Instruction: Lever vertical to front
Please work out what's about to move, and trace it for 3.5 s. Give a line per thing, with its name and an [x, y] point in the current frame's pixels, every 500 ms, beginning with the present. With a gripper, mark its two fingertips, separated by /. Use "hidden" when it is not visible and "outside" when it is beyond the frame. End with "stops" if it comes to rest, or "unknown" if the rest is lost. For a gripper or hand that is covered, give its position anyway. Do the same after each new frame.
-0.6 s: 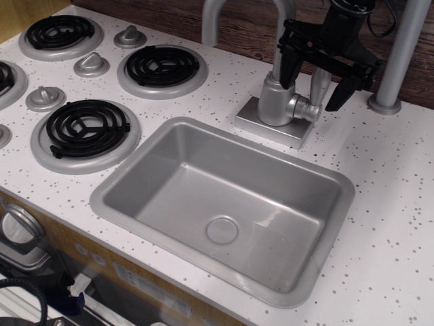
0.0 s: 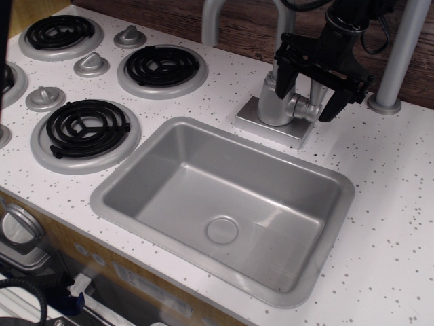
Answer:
silver faucet lever: [318, 90] [318, 90] [318, 90] [314, 97] [309, 109] [307, 114] [304, 126] [305, 130]
black robot gripper: [281, 97]/[324, 120] [294, 83]/[331, 103] [307, 68]/[337, 86] [307, 83]/[328, 95] [297, 103]/[319, 114] [295, 112]/[316, 122] [292, 131]/[312, 141] [292, 128]/[323, 143]

